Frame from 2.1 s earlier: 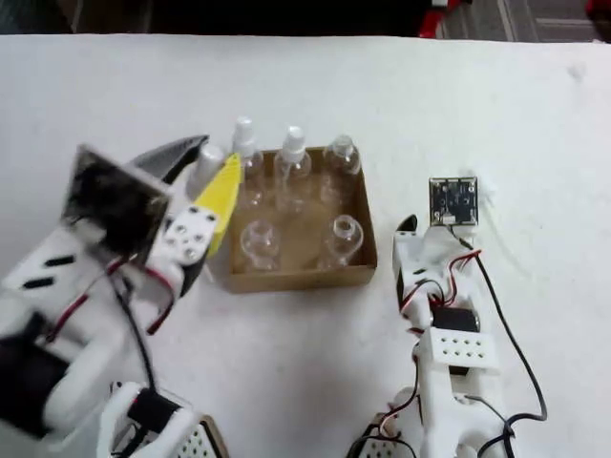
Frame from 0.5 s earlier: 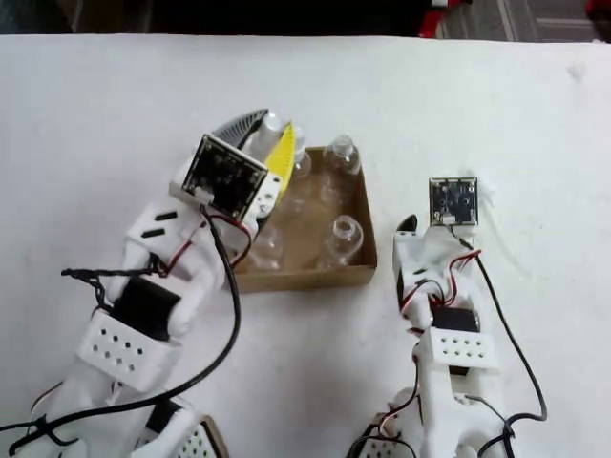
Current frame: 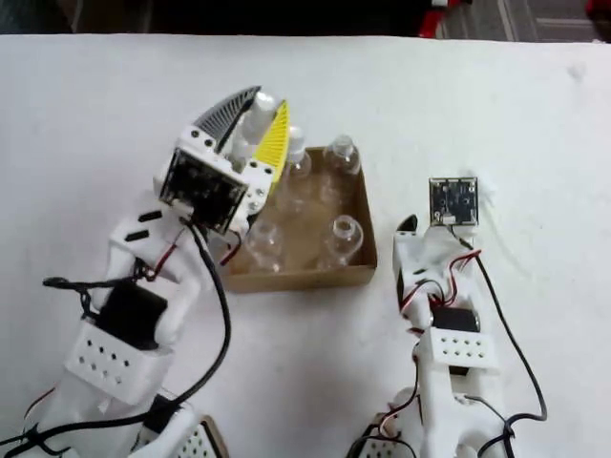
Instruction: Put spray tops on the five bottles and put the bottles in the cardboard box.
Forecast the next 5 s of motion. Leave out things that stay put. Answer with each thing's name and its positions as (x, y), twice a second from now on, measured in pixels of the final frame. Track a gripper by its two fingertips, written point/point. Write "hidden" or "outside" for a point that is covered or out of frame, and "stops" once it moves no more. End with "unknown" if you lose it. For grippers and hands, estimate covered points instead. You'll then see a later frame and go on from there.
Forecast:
white spray top: (258, 118) (264, 136) (260, 120) (264, 139) (264, 141) (271, 152) (277, 170) (270, 188) (263, 207) (262, 223) (263, 229)
left gripper: (261, 86)/(285, 99) (268, 108)/(292, 122) (264, 89)/(289, 104) (270, 114)/(294, 129) (269, 114)/(293, 128) (276, 126)/(299, 139) (281, 144)/(303, 158) (271, 164)/(295, 176) (262, 184)/(286, 193) (261, 197)/(286, 207) (226, 188)/(272, 195)

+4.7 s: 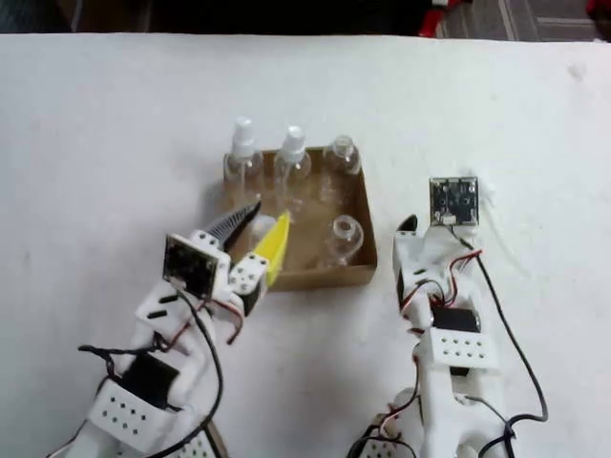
white spray top: (263, 228) (263, 229) (262, 229) (269, 226) (275, 224) (271, 229) (268, 230) hidden hidden (254, 222) (248, 216)
left gripper: (261, 200)/(288, 212) (203, 179)/(262, 184) (158, 175)/(217, 172) (198, 193)/(240, 200) (238, 212)/(263, 228) (242, 219)/(262, 238) (235, 228)/(255, 246) (256, 238)/(274, 255) (249, 222)/(268, 239) (220, 219)/(257, 240) (200, 198)/(270, 216)

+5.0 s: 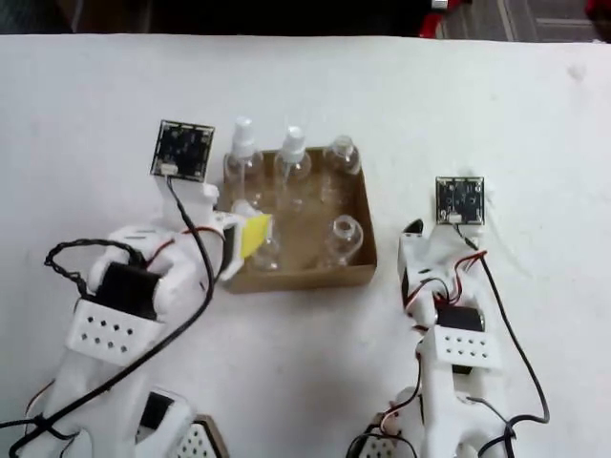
white spray top: (248, 216) (254, 212) (254, 212) (255, 210) (256, 209) (262, 214) (263, 214) (263, 216) stops
left gripper: (200, 198)/(270, 216) (223, 201)/(275, 214) (235, 201)/(271, 211) (242, 198)/(270, 205) (243, 198)/(272, 204) (253, 201)/(279, 211) (250, 202)/(280, 217) (227, 194)/(276, 212) (194, 184)/(259, 200) (137, 176)/(183, 176) (90, 184)/(98, 184)
right gripper: (419, 219)/(427, 220) (419, 219)/(427, 220) (419, 219)/(427, 220) (419, 219)/(427, 220) (419, 219)/(427, 220) (419, 219)/(427, 220) (419, 219)/(427, 220) (419, 219)/(427, 220) (425, 217)/(433, 219) (453, 204)/(461, 206) (466, 181)/(477, 183)

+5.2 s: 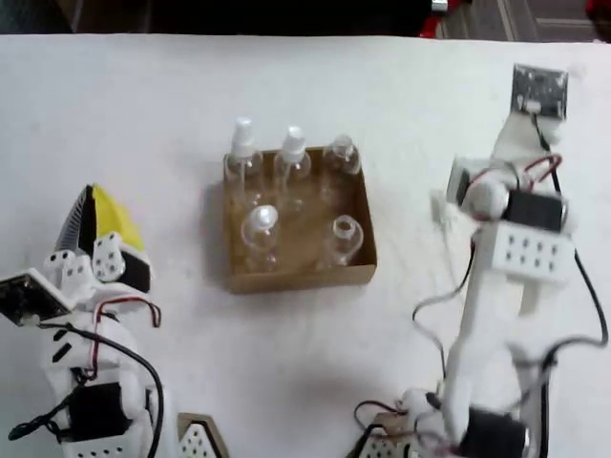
white spray top: hidden (483, 198) (483, 198) (483, 198) hidden hidden hidden (504, 24) (513, 38) (461, 80) (446, 74)
left gripper: (89, 185)/(95, 184) (90, 185)/(97, 184) (105, 184)/(112, 184) (126, 177)/(134, 177) stops
right gripper: (470, 175)/(483, 177) (479, 148)/(506, 153) (482, 148)/(516, 155) (474, 178)/(506, 176) (470, 189)/(495, 184) (471, 177)/(489, 172) (478, 138)/(496, 135) (492, 35)/(517, 37) (492, 31)/(530, 38) (439, 70)/(477, 74) (427, 59)/(461, 63)

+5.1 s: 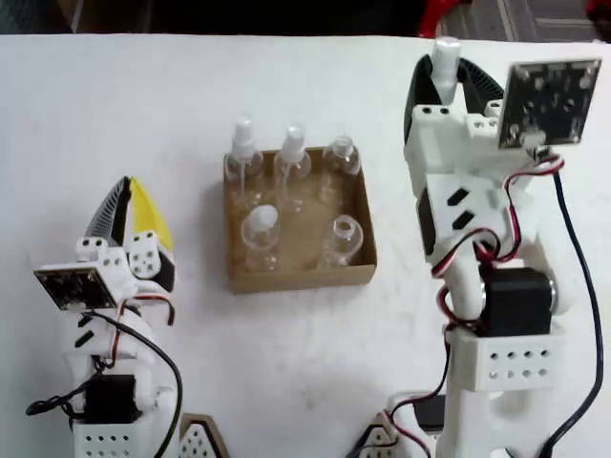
white spray top: (445, 71) (400, 38) (351, 28) (356, 46) (359, 52) (360, 71) (357, 97) (354, 108) (344, 122) (346, 134) (346, 134)
right gripper: (427, 54)/(460, 58) (381, 21)/(419, 23) (331, 11)/(367, 11) (339, 32)/(371, 30) (344, 39)/(374, 37) (345, 57)/(372, 56) (343, 83)/(368, 82) (340, 94)/(365, 93) (330, 108)/(354, 106) (330, 114)/(361, 107) (329, 114)/(359, 107)

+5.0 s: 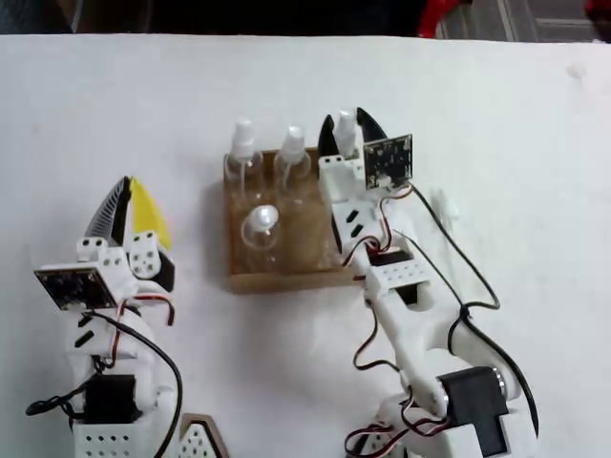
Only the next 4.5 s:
right gripper: (329, 114)/(359, 107) (325, 114)/(344, 111) (328, 117)/(348, 113) (332, 119)/(352, 116) (335, 120)/(360, 116) (344, 115)/(371, 110) (385, 94)/(397, 93) (459, 111)/(470, 113) (451, 146)/(469, 147) (443, 182)/(468, 182)

